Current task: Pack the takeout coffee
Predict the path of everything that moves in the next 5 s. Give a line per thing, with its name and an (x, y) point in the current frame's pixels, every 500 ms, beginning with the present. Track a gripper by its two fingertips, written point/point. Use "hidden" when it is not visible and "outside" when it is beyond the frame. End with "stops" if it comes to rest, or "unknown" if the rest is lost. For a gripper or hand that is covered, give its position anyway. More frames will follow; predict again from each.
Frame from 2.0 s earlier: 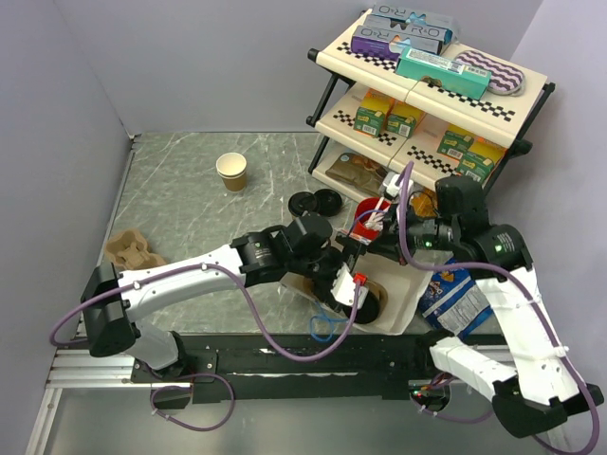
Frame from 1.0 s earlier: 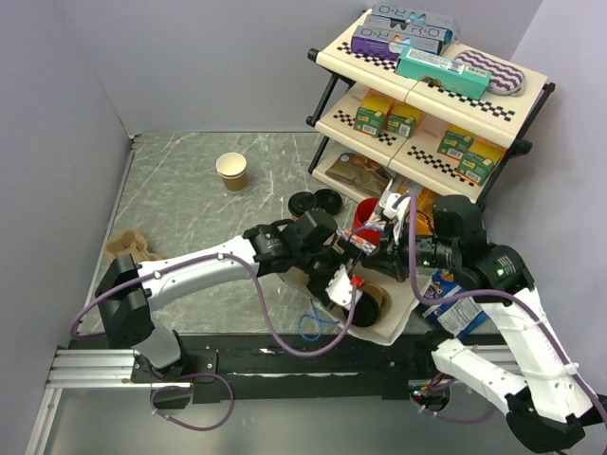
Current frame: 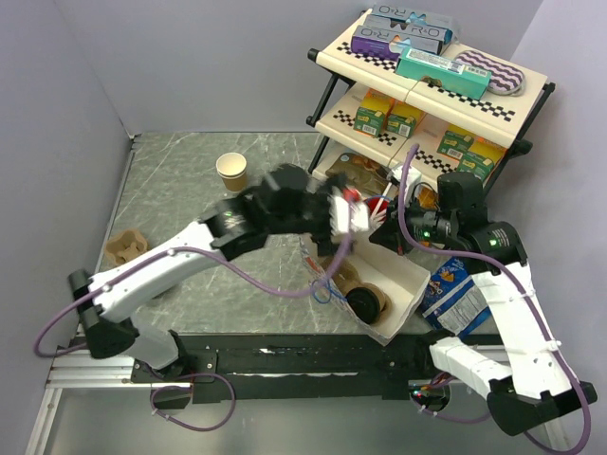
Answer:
patterned paper bag: (363, 277) (365, 271) (366, 265) stops
robot's left gripper: (352, 196)/(356, 239) (287, 162)/(308, 187) (299, 179)/(318, 198) (294, 187)/(314, 206) (295, 197)/(314, 214) (299, 193)/(319, 212) (298, 190)/(318, 211) (297, 192)/(316, 212) (296, 195)/(315, 214) (298, 199)/(315, 216) (293, 204)/(308, 220)

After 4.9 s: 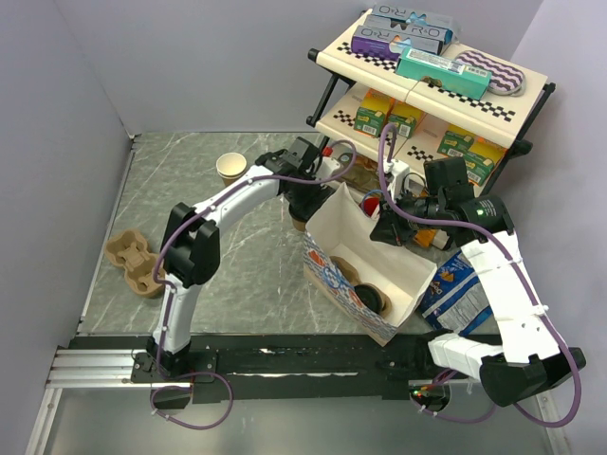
patterned paper bag: (365, 264) (355, 269) (346, 274) (341, 279) (341, 278) (341, 281) (345, 271) (343, 273) (342, 274) (345, 272) (347, 270)
coffee cup with black lid: (369, 299) (363, 300) (356, 302) (353, 303) (353, 302) (351, 303) (354, 301) stops
coffee cup with black lid: (303, 212) (290, 211) (277, 209) (297, 228) (324, 253) (321, 266) hidden hidden (322, 267) hidden hidden
brown pulp cup carrier: (358, 287) (351, 286) (344, 286) stops
robot's left gripper: (298, 201)/(312, 216) (258, 206)/(275, 222) (240, 192)/(256, 215) (284, 211)/(288, 245) (322, 235)/(315, 268) (337, 245)/(322, 272) (333, 241)/(318, 268) (343, 250)/(324, 275) (343, 254)/(324, 275) (338, 248)/(320, 268) (339, 251)/(321, 270)
robot's right gripper: (371, 236)/(372, 235) (360, 237)/(360, 237) (343, 240)/(343, 240) (343, 240)/(343, 240) (345, 239)/(345, 239) (345, 233)/(345, 233) (354, 223)/(354, 223) (353, 221)/(353, 221) (351, 226)/(351, 226) (352, 219)/(352, 219) (352, 218)/(352, 218)

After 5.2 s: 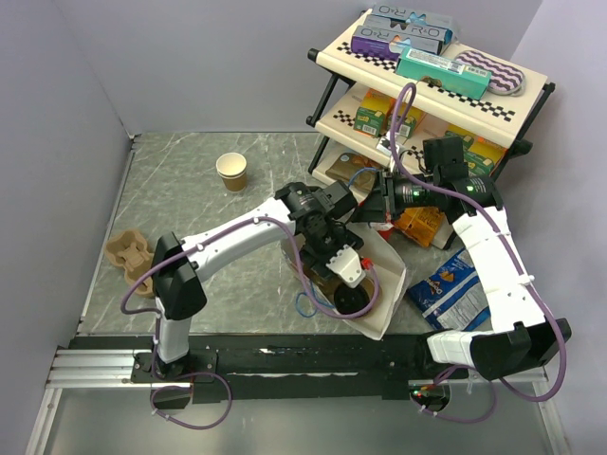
coffee cup with black lid: (352, 297) (355, 290) (359, 281) (361, 279) (365, 276) (365, 275) (365, 275) (367, 271) (359, 278) stops
robot's left gripper: (339, 249)/(321, 268) (337, 250)/(318, 267) (335, 249)/(317, 266) (338, 248)/(320, 265) (338, 247)/(321, 265) (341, 244)/(319, 268) (339, 238)/(316, 263) (340, 233)/(317, 258) (339, 233)/(317, 261) (347, 214)/(334, 249) (334, 173)/(340, 210)
robot's right gripper: (351, 217)/(351, 217) (351, 214)/(351, 214) (353, 212)/(353, 212) (356, 211)/(356, 211) (360, 207)/(361, 207) (361, 207)/(363, 206) (364, 205)/(365, 205) (364, 205)/(366, 204) (364, 203)/(366, 202) (364, 205)/(370, 201) (366, 215)/(373, 209)

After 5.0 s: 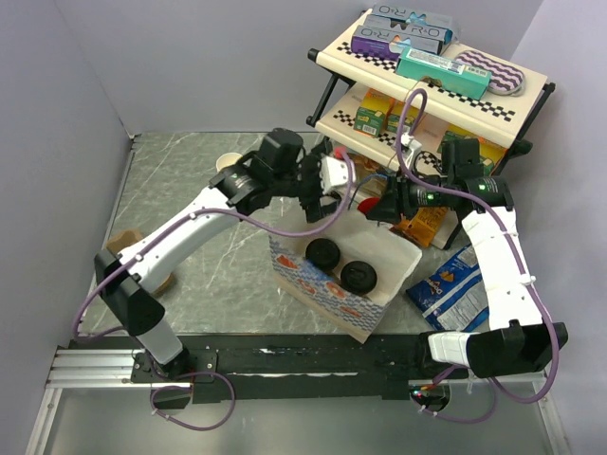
patterned paper bag: (342, 270) (342, 269) (343, 270) (344, 272) (340, 271) (331, 271) (320, 271) (316, 269) stops
coffee cup with black lid: (358, 278) (358, 278) (358, 278) (358, 278) (355, 281) (348, 282) (335, 278) (332, 275) stops
coffee cup with black lid: (322, 255) (322, 255) (322, 255) (322, 255) (319, 258) (310, 261) (296, 262) (292, 260) stops
brown pulp cup carrier: hidden hidden hidden (340, 284) (336, 284) (329, 282) (316, 282) (313, 282) hidden hidden hidden
robot's left gripper: (334, 173)/(340, 210) (314, 164)/(319, 204) (317, 246)/(299, 285) (318, 263)/(311, 277) (307, 289)/(307, 289) (304, 291)/(304, 291) (291, 286)/(291, 286) (286, 271)/(277, 295) (290, 243)/(281, 285) (259, 188)/(271, 236) (222, 125)/(253, 158)
robot's right gripper: (366, 215)/(373, 209) (366, 224)/(372, 219) (365, 226)/(368, 222) (361, 229)/(361, 229) (349, 236)/(349, 236) (344, 237)/(344, 237) (330, 228)/(330, 228) (324, 225)/(328, 217) (354, 210)/(366, 190) (385, 204)/(397, 194) (398, 204)/(406, 188)

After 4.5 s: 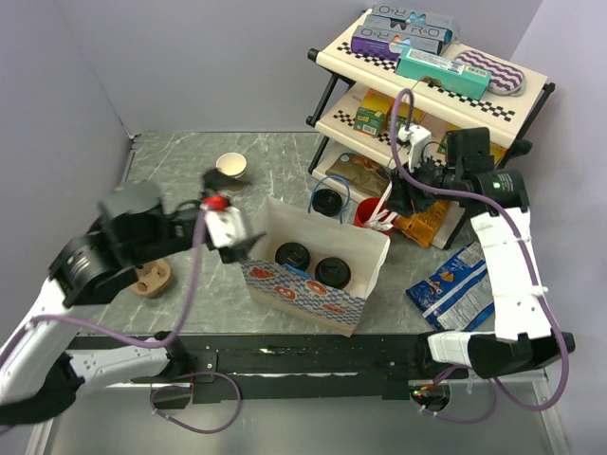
white wrapped straw: (381, 204) (381, 205) (381, 207) (381, 207) (384, 199) (395, 173) (364, 179) (329, 243) (323, 266) (314, 263) hidden
robot's left gripper: (253, 183)/(268, 230) (221, 125)/(252, 158) (205, 124)/(239, 155) (202, 125)/(236, 155) (207, 127)/(240, 156) (225, 121)/(255, 148) (214, 110)/(246, 132) (201, 106)/(235, 127) (201, 107)/(235, 127) (198, 108)/(232, 128) (195, 111)/(228, 130)
robot's right gripper: (386, 205)/(398, 195) (398, 204)/(406, 187) (404, 213)/(408, 196) (399, 205)/(401, 197) (399, 197)/(399, 197) (433, 178)/(433, 178) (411, 178)/(411, 178) (374, 230)/(374, 230) (371, 177)/(381, 163) (370, 182)/(383, 177) (376, 185)/(389, 183)

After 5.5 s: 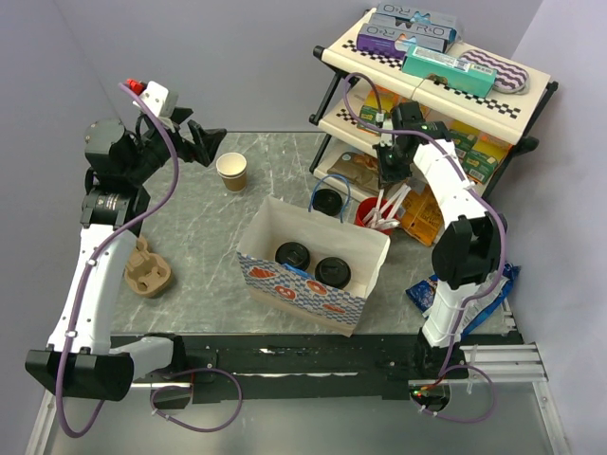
white wrapped straw: (379, 202) (382, 200) (385, 205) (387, 212) (385, 216) (384, 217) (381, 198) (374, 177) (359, 176) (338, 226) hidden
cream three-tier shelf rack: (431, 121) (430, 125) (429, 132) (429, 140) stops
red straw holder cup: (375, 220) (375, 220) (375, 225) (376, 234) stops
robot's left gripper: (192, 110)/(225, 129) (194, 111)/(226, 130) (200, 111)/(230, 129) (206, 113)/(234, 133) (268, 87)/(288, 117) (315, 89)/(330, 116) (331, 80)/(346, 109) (319, 88)/(335, 119) (272, 85)/(295, 125) (227, 110)/(255, 142) (175, 112)/(215, 127)
robot's right gripper: (381, 187)/(381, 187) (386, 173)/(386, 173) (392, 186)/(392, 186) (390, 193)/(390, 193) (384, 201)/(384, 201) (380, 212)/(380, 212) (385, 191)/(385, 191) (404, 151)/(404, 151) (393, 161)/(393, 161) (346, 218)/(352, 196) (357, 130)/(390, 98)

